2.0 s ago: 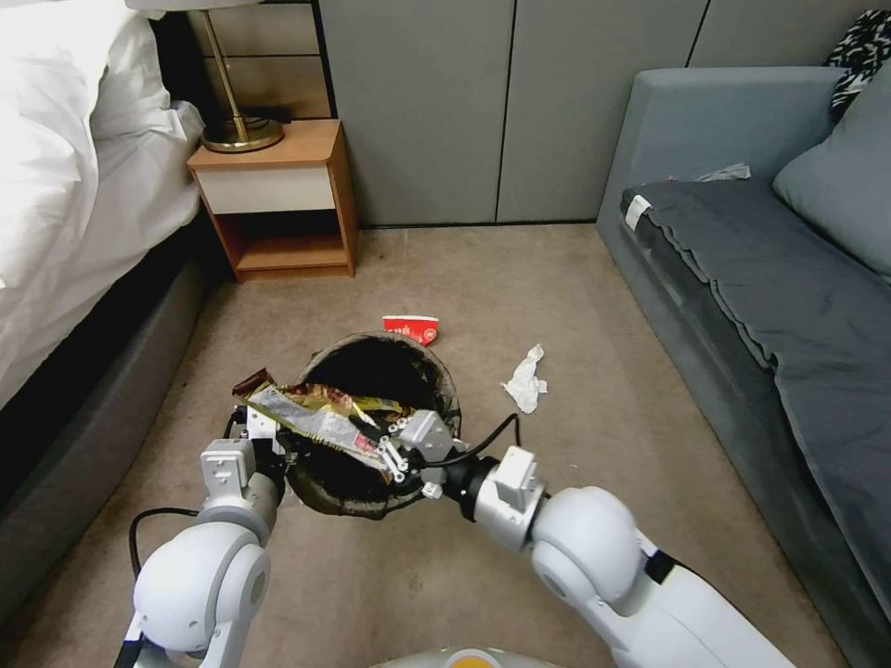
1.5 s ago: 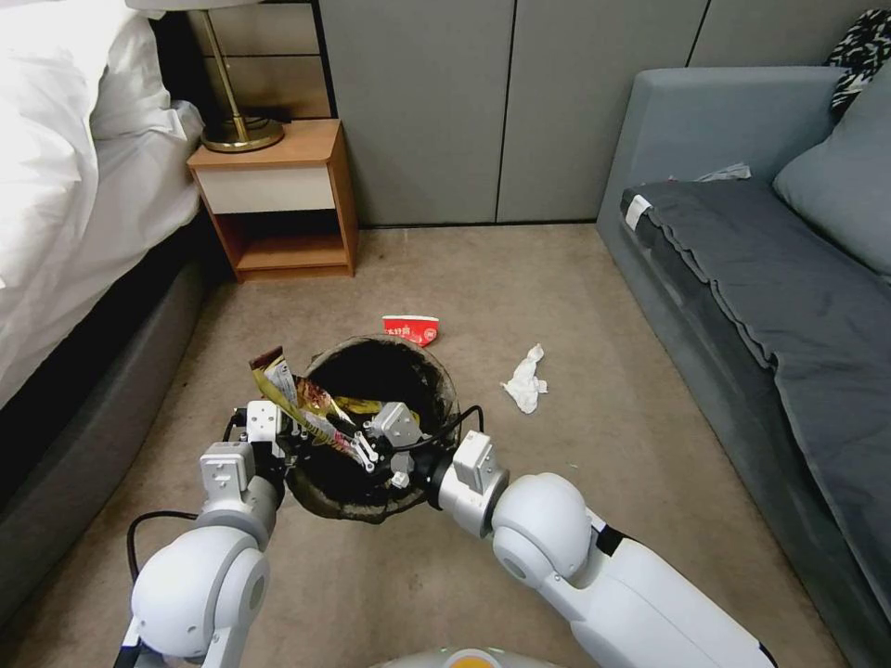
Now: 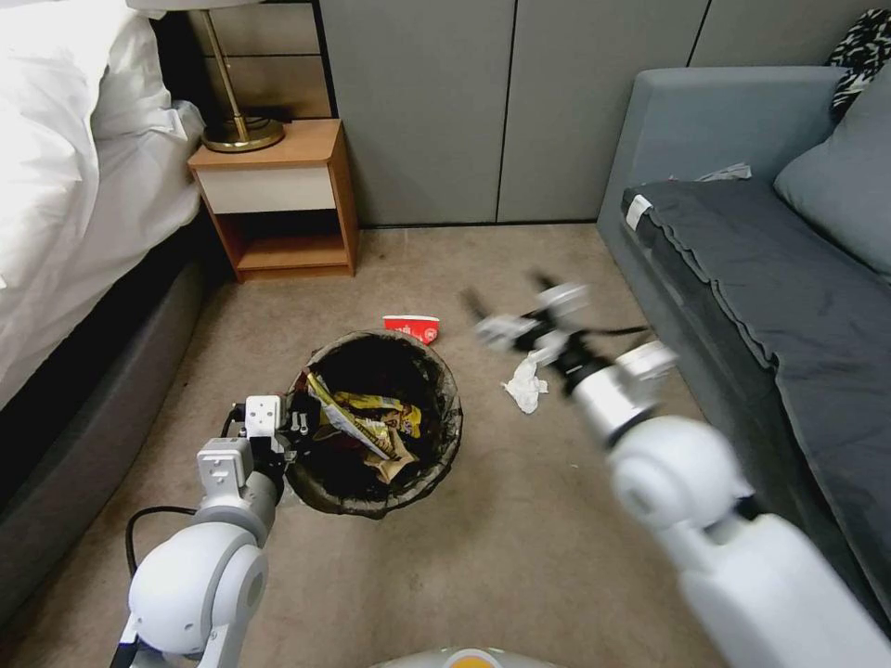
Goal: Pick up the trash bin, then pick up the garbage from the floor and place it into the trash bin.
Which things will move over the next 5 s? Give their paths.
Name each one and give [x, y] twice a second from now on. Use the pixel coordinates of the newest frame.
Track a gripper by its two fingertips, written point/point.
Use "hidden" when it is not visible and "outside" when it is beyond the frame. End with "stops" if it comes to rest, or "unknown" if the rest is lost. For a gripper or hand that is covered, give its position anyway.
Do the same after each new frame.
crumpled white tissue: [525, 380] [525, 380] [525, 380] [525, 380] [525, 381] [527, 388] [529, 399] [530, 412] [534, 428] [537, 451] [540, 471]
robot's right gripper: [538, 267]/[475, 287] [799, 265]/[706, 257] [798, 340]/[706, 331] [774, 348]/[689, 338] stops

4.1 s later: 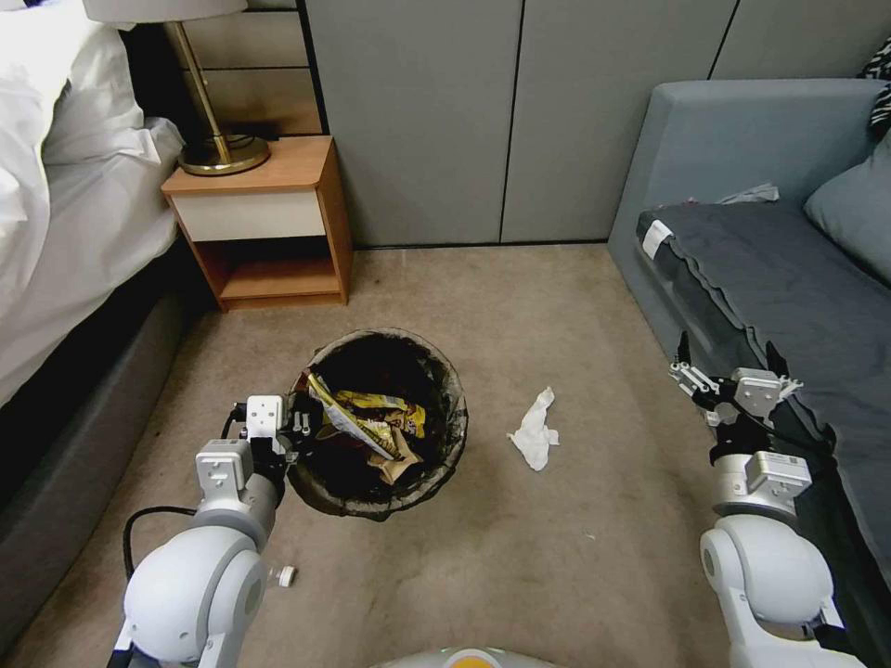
crumpled white tissue: [535, 431] [538, 456] [540, 472] [540, 478] [540, 479] [540, 479] [540, 479] [540, 479] [544, 476] [550, 471] [534, 416]
robot's right gripper: [769, 344]/[686, 334] [767, 343]/[685, 334] [763, 351]/[681, 343] [670, 416]/[607, 413] [597, 435]/[546, 437] [578, 464]/[531, 463] [585, 488]/[537, 487] [560, 488]/[535, 489] [546, 493]/[546, 493] [552, 484]/[552, 484] [577, 433]/[577, 433]

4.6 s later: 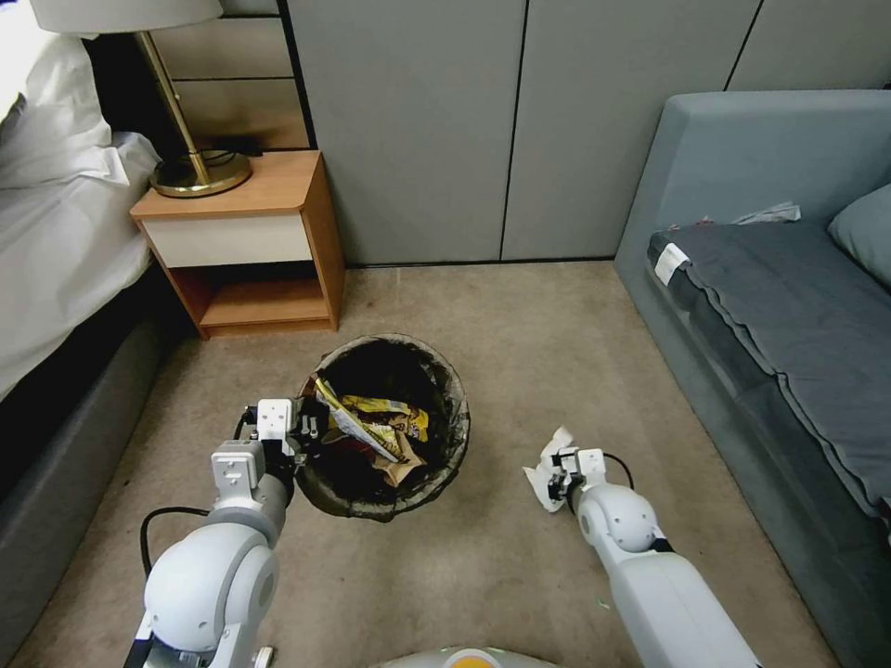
crumpled white tissue: [551, 470] [530, 402] [508, 334] [486, 266] [416, 332] [395, 374] [405, 400] [416, 425] stops
robot's right gripper: [555, 478]/[555, 478] [583, 423]/[582, 423] [576, 318]/[575, 318] [480, 287]/[480, 287] [407, 342]/[407, 342] [383, 390]/[382, 390] [395, 386]/[381, 398] [414, 371]/[374, 405] [450, 328]/[398, 365] [693, 234]/[613, 244] [811, 334]/[719, 321]

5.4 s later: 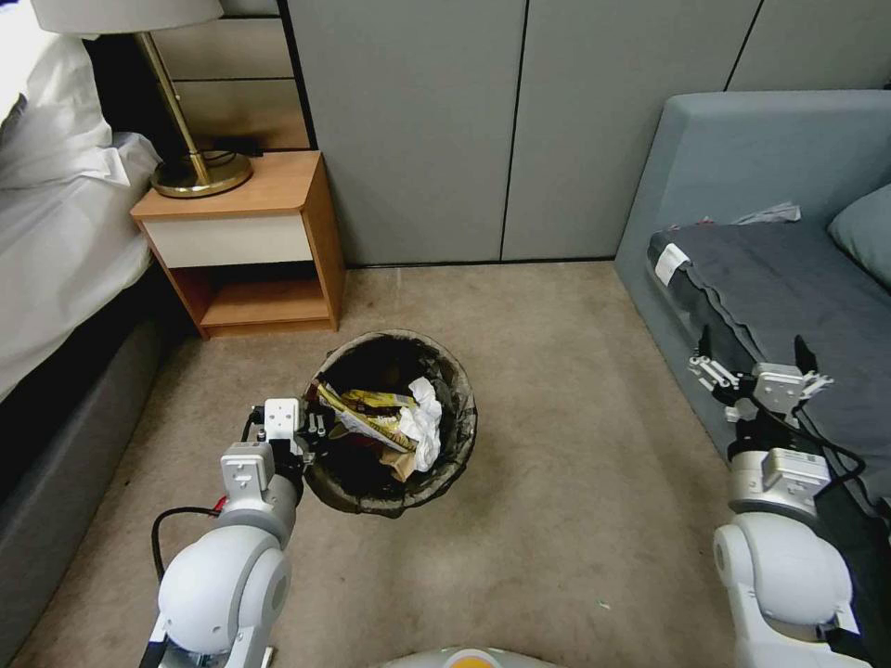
crushed red paper cup: hidden hidden hidden [472, 405] [488, 406] [513, 408] [538, 412] [548, 415] stops
robot's right gripper: [799, 338]/[709, 327] [775, 340]/[688, 331] [761, 342]/[676, 335] [762, 343]/[677, 336] [761, 345]/[677, 338] [760, 345]/[676, 338] [761, 346]/[677, 339] [757, 350]/[674, 343] [741, 360]/[659, 353] [718, 345]/[643, 345] [608, 340]/[560, 353]

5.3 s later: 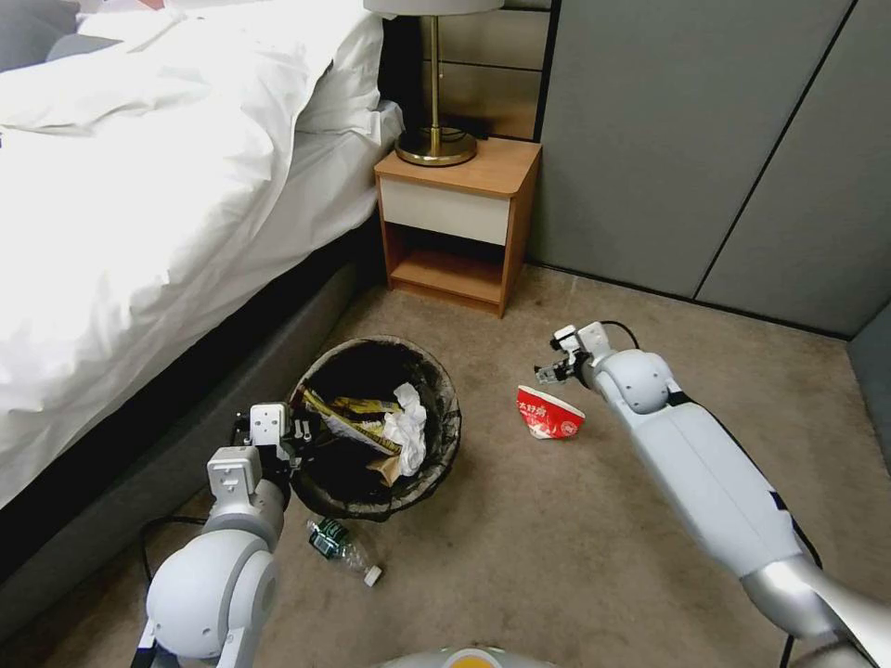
crushed red paper cup: [548, 415] [548, 415] [548, 415] [548, 415] [548, 415] [551, 412] [550, 413] [547, 414] [551, 394] [560, 359] [551, 305]
robot's right gripper: [577, 346]/[536, 367] [566, 387]/[532, 411] [573, 403]/[542, 429] [587, 399]/[556, 423] [583, 396]/[553, 419] [585, 381]/[554, 403] [576, 380]/[545, 402] [562, 402]/[542, 417] [551, 416]/[547, 419] [554, 406]/[554, 406] [590, 301]/[590, 301]

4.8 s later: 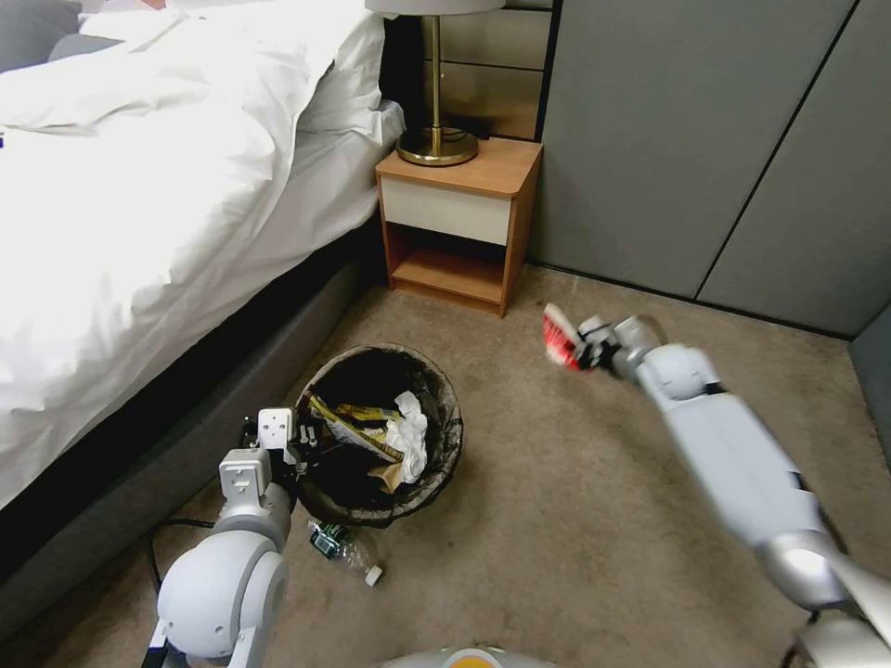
crushed red paper cup: [565, 338] [529, 256] [458, 250] [382, 331] [384, 352] [385, 362] [398, 398] [405, 418] [403, 415] stops
robot's right gripper: [566, 348]/[565, 348] [577, 262]/[576, 262] [445, 244]/[445, 244] [383, 350]/[382, 351] [388, 361]/[388, 362] [393, 356]/[372, 375] [409, 350]/[365, 390] [420, 326]/[373, 365] [654, 213]/[580, 228] [772, 301]/[685, 302] [759, 320]/[675, 318]

